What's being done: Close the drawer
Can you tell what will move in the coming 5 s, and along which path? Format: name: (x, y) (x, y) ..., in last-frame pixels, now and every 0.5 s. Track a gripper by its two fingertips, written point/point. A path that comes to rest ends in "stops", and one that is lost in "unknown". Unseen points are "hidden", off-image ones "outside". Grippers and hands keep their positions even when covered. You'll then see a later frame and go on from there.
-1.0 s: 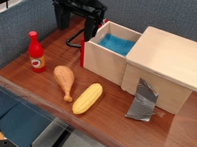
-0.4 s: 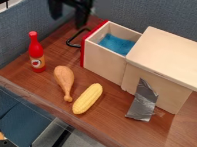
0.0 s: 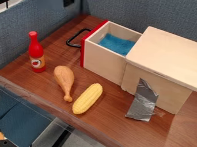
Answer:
wooden drawer with red front: (109, 52) (109, 52) (109, 52) (109, 52) (109, 52) (109, 52) (109, 52) (114, 55) (122, 59) (129, 62) (130, 63)
black robot gripper: (49, 0)/(68, 6) (54, 2)/(68, 10) (53, 7)/(67, 16) (52, 13)/(66, 23) (53, 22)/(66, 32) (53, 28)/(66, 38) (55, 30)/(68, 40) (58, 35)/(70, 45) (64, 39)/(77, 48) (70, 42)/(82, 52) (72, 43)/(85, 54)

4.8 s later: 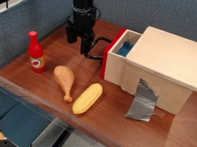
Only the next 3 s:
wooden drawer with red front: (130, 63) (130, 63) (131, 63) (131, 63) (131, 63) (143, 68) (152, 72)
black robot gripper: (72, 43)/(84, 53) (73, 43)/(85, 54) (67, 28)/(81, 39) (69, 37)/(82, 47) (72, 45)/(84, 55) (83, 48)/(95, 57) (91, 49)/(102, 59)

